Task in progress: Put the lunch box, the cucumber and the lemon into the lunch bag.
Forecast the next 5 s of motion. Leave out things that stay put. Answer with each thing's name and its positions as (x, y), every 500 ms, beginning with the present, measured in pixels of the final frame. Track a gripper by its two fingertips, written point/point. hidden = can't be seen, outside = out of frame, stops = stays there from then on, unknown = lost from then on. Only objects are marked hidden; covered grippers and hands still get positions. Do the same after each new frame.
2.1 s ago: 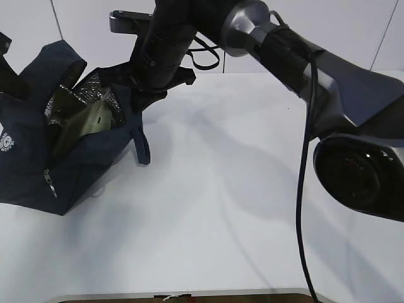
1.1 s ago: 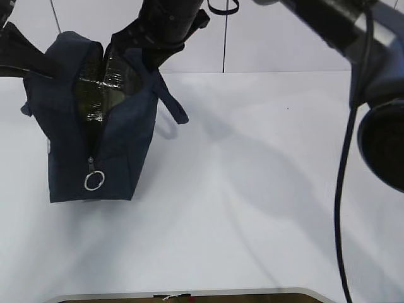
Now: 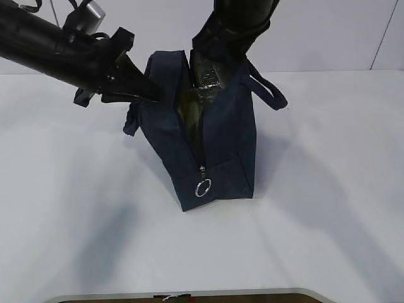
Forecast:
navy lunch bag: (205, 129) (205, 130) (207, 130) (210, 130) stops
robot's left gripper: (159, 97)/(159, 97) (160, 99)/(160, 98) (157, 102)/(164, 95) (155, 104)/(166, 93) (151, 88)/(162, 77) (135, 105)/(146, 97) (70, 103)/(88, 98) (40, 70)/(58, 64) (36, 83)/(54, 81) (40, 133)/(58, 135) (34, 126)/(52, 126)
robot's right gripper: (240, 54)/(241, 54) (235, 67)/(235, 67) (228, 72)/(240, 63) (227, 66)/(243, 56) (230, 11)/(249, 2) outside outside (355, 55)/(378, 42) (328, 132)/(349, 118) (298, 152)/(318, 139) (268, 194)/(284, 182)

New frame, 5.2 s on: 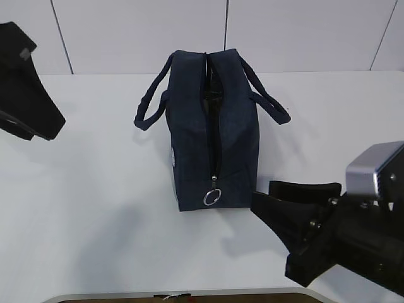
robot's right gripper: (252, 199)/(268, 189) (225, 237)/(239, 225) (211, 224)/(225, 214) (204, 217)/(226, 203) (200, 204)/(223, 190) (200, 197)/(224, 184) (188, 206)/(210, 189) (190, 204)/(211, 188) (195, 202)/(210, 191) (200, 204)/(211, 196) (205, 200)/(212, 195)

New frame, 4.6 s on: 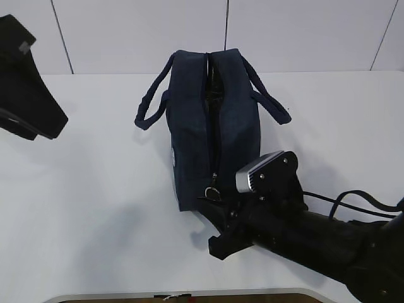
navy lunch bag: (213, 129) (213, 129) (214, 129) (215, 129) (216, 129) (215, 126) (212, 122) (210, 121) (210, 118) (210, 114) (210, 114)
robot's left gripper: (37, 125)/(55, 124) (38, 125)/(56, 124) (39, 126)/(57, 124) (40, 126)/(58, 124) (42, 126)/(60, 124) (44, 126)/(62, 124) (44, 126)/(62, 124) (39, 126)/(57, 126) (57, 142)/(74, 143) (83, 131)/(99, 133) (122, 134)/(142, 138)
robot's right gripper: (202, 202)/(213, 195) (206, 199)/(211, 196) (211, 201)/(211, 201) (215, 185)/(215, 184) (221, 180)/(221, 180) (227, 180)/(227, 180) (212, 144)/(212, 144) (211, 127)/(211, 126) (211, 93)/(212, 93) (214, 76)/(214, 76) (214, 76)/(214, 76)

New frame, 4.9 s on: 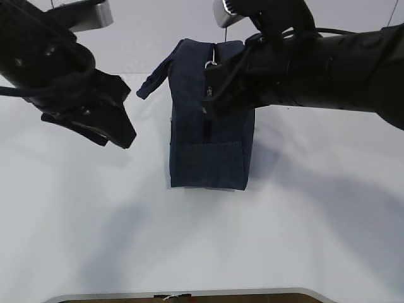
navy lunch bag: (210, 114) (211, 116) (213, 118) (213, 119) (213, 119) (212, 119) (212, 121) (212, 122) (212, 123) (209, 122) (208, 121)
robot's left gripper: (111, 135)/(130, 138) (140, 143)/(160, 148) (161, 164)/(181, 171) (174, 166)/(194, 175) (178, 129)/(199, 136) (188, 130)/(194, 132) (191, 131)/(191, 132) (192, 141)/(193, 141) (191, 147)/(192, 147) (189, 151)/(189, 151) (189, 150)/(189, 150)
robot's right gripper: (214, 76)/(214, 76) (217, 81)/(217, 81) (220, 86)/(220, 86) (222, 88)/(222, 88) (222, 89)/(223, 89) (222, 90)/(223, 90) (223, 90)/(223, 90) (223, 73)/(223, 73) (213, 62)/(214, 62) (198, 51)/(199, 51) (192, 49)/(192, 49)

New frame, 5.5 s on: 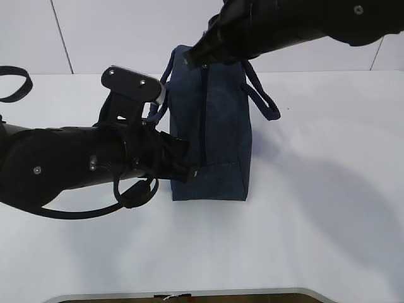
robot's left gripper: (189, 147)/(189, 147) (188, 148)/(189, 148) (188, 147)/(189, 147) (188, 148)/(189, 149) (188, 149)/(189, 150) (188, 149)/(189, 150) (188, 151)/(189, 151) (188, 153)/(188, 153) (187, 153)/(188, 154) (185, 155)/(188, 156) (164, 148)/(190, 151)
robot's right gripper: (214, 45)/(214, 45) (194, 39)/(195, 39) (210, 28)/(210, 28) (211, 19)/(212, 18) (203, 18)/(204, 18) (212, 16)/(212, 16) (215, 20)/(215, 20) (221, 25)/(221, 25) (216, 29)/(217, 29) (226, 30)/(226, 30) (227, 33)/(227, 33)

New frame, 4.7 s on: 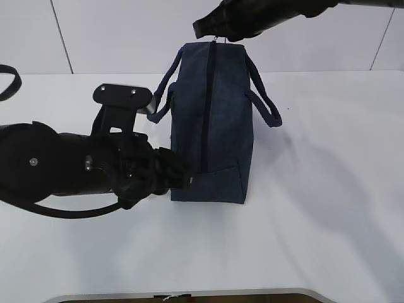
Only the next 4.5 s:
navy lunch bag: (211, 122) (211, 122) (211, 122) (211, 122) (211, 122) (212, 122) (210, 123) (208, 129) (205, 135) (203, 141)
robot's left gripper: (175, 164)/(190, 167) (146, 129)/(172, 126) (123, 61)/(147, 49) (151, 77)/(173, 68) (165, 77)/(186, 67) (177, 87)/(196, 77) (188, 88)/(190, 87) (191, 99)/(191, 99) (187, 114)/(187, 114) (185, 114)/(185, 114)
robot's right gripper: (226, 31)/(226, 31) (228, 35)/(229, 35) (230, 37)/(230, 37) (230, 37)/(230, 37) (230, 37)/(230, 37) (230, 37)/(230, 37) (229, 37)/(230, 37) (227, 33)/(228, 33) (220, 37)/(220, 37) (222, 40)/(222, 40)

